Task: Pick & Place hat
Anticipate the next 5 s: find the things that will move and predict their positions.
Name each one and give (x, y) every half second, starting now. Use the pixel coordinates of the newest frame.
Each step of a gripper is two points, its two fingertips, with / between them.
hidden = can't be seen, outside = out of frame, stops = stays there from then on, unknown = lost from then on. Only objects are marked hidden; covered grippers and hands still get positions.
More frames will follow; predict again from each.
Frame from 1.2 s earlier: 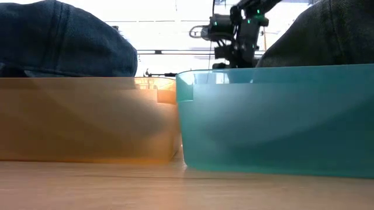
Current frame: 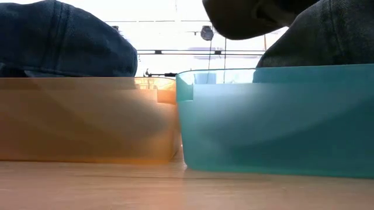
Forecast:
black cap: (278, 5) (297, 28) (317, 52) (336, 76) (339, 75) (342, 74) stops
dark gray cap: (321, 90) (318, 98) (316, 106) (313, 114) (314, 112) (315, 110) stops
right gripper: outside outside outside (292, 62)/(296, 62) outside outside outside outside outside (305, 21)/(369, 20) (310, 33)/(358, 33)
left gripper: outside outside outside outside outside outside outside outside outside (9, 9)/(75, 11) (20, 26)/(70, 26)

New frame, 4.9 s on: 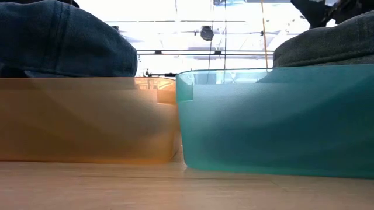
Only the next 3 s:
right gripper: (311, 34)/(359, 34) (306, 31)/(351, 32) (301, 27)/(343, 31) (300, 26)/(339, 30) (317, 33)/(352, 36) (333, 41)/(365, 42) (333, 47)/(365, 48)
left gripper: (20, 26)/(70, 26) (19, 26)/(67, 24) (18, 26)/(64, 22) (16, 27)/(59, 22) (10, 33)/(47, 29) (3, 38)/(35, 36) (3, 41)/(35, 39)

